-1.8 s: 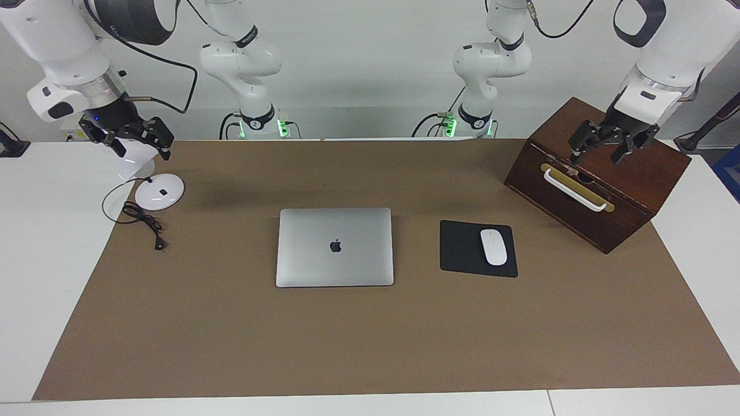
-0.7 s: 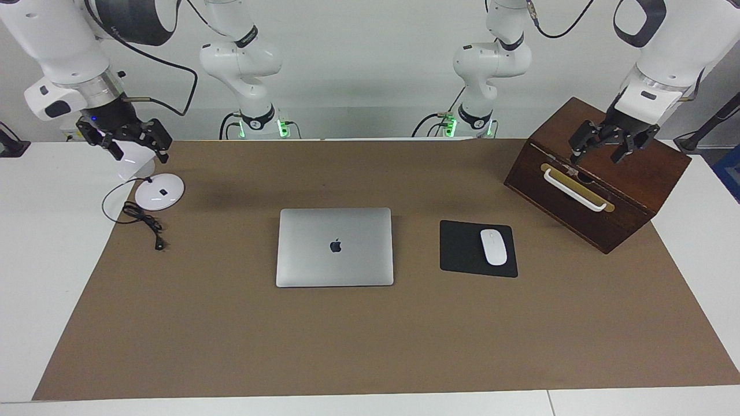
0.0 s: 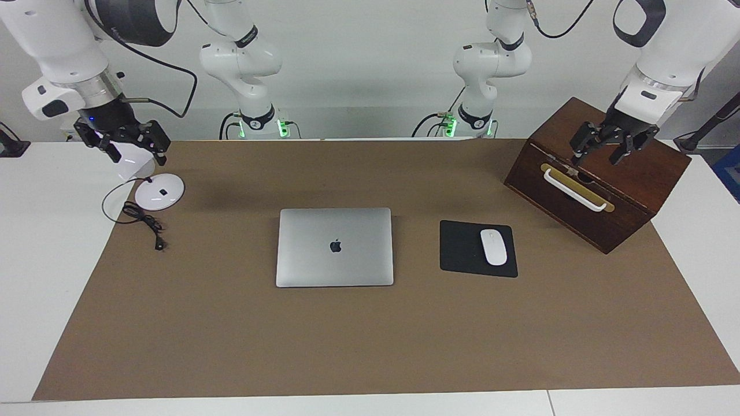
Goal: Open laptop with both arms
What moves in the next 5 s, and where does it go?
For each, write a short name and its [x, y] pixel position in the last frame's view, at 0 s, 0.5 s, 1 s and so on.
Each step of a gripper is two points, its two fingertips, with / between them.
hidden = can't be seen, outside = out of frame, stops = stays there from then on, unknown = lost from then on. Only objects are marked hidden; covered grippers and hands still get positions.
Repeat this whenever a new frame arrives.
robot's left gripper: [577, 162]/[613, 160] [587, 165]/[598, 165] [592, 166]/[592, 166] [563, 184]/[564, 184] [532, 190]/[533, 190] [504, 196]/[504, 196] [465, 199]/[465, 199] [439, 199]/[439, 200] [419, 204]/[420, 204] [407, 205]/[407, 205] [403, 207]/[403, 207]
robot's right gripper: [119, 160]/[161, 163] [119, 160]/[161, 163] [136, 171]/[178, 171] [200, 205]/[232, 202] [257, 203]/[285, 202] [301, 205]/[325, 203] [326, 200]/[346, 196] [335, 195]/[351, 193] [330, 189]/[343, 189] [323, 185]/[335, 186] [321, 184]/[333, 186]

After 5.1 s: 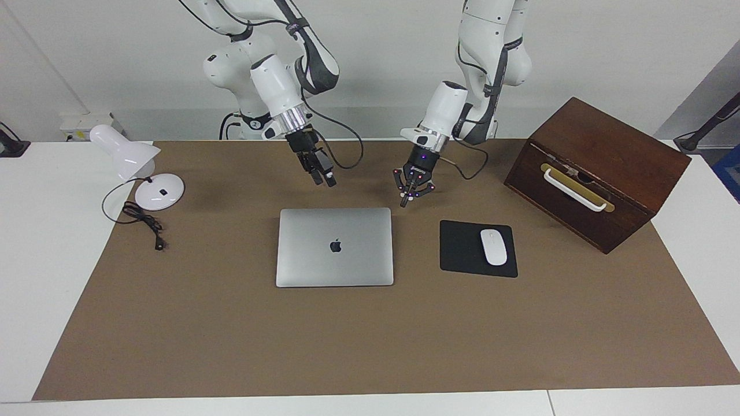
robot's left gripper: [402, 207]/[402, 207] [394, 213]/[394, 213] [389, 219]/[389, 219] [385, 223]/[385, 223] stops
robot's right gripper: [321, 184]/[333, 186] [319, 189]/[332, 192] [319, 190]/[332, 194] [320, 193]/[334, 197] [322, 196]/[335, 200] [318, 200]/[332, 205] [318, 204]/[331, 209] [317, 209]/[331, 215] [316, 214]/[330, 219] [323, 217]/[336, 222] [332, 219]/[345, 222]

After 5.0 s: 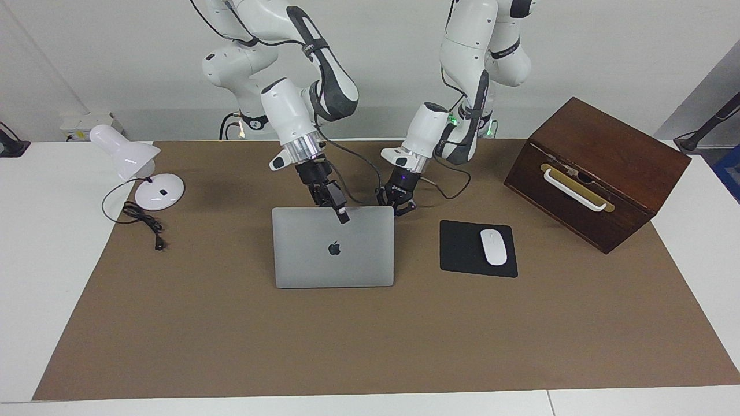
robot's right gripper: [332, 219]/[345, 222] [332, 225]/[344, 227] [332, 228]/[342, 229] [334, 226]/[341, 226] [332, 228]/[340, 227] [339, 224]/[345, 221] [343, 227]/[348, 222] [318, 234]/[319, 229] [268, 233]/[264, 229] [208, 227]/[206, 219] [153, 208]/[165, 198]

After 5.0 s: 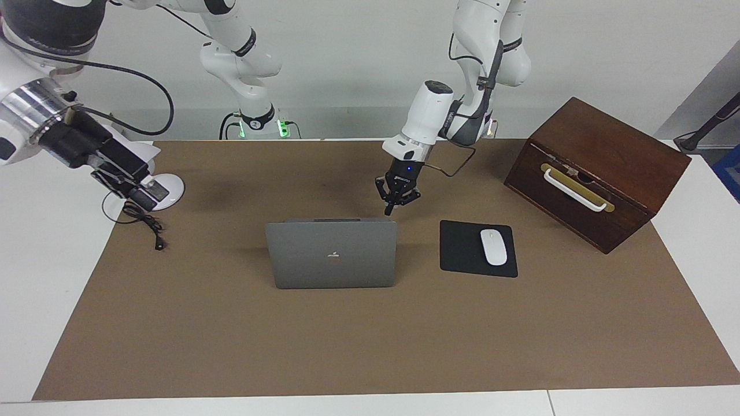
robot's left gripper: [387, 214]/[388, 214] [402, 205]/[402, 205] [439, 191]/[440, 191] [481, 169]/[481, 169] [505, 156]/[506, 156] [541, 140]/[565, 142] [570, 130]/[607, 130] [581, 124]/[619, 123] [588, 142]/[626, 140] [577, 155]/[614, 153] [573, 157]/[610, 155]
robot's right gripper: [153, 208]/[165, 198] [102, 182]/[136, 177] [99, 138]/[138, 133] [148, 135]/[186, 130] [153, 132]/[195, 130] [151, 133]/[193, 133] [150, 134]/[192, 134] [147, 134]/[189, 134] stops

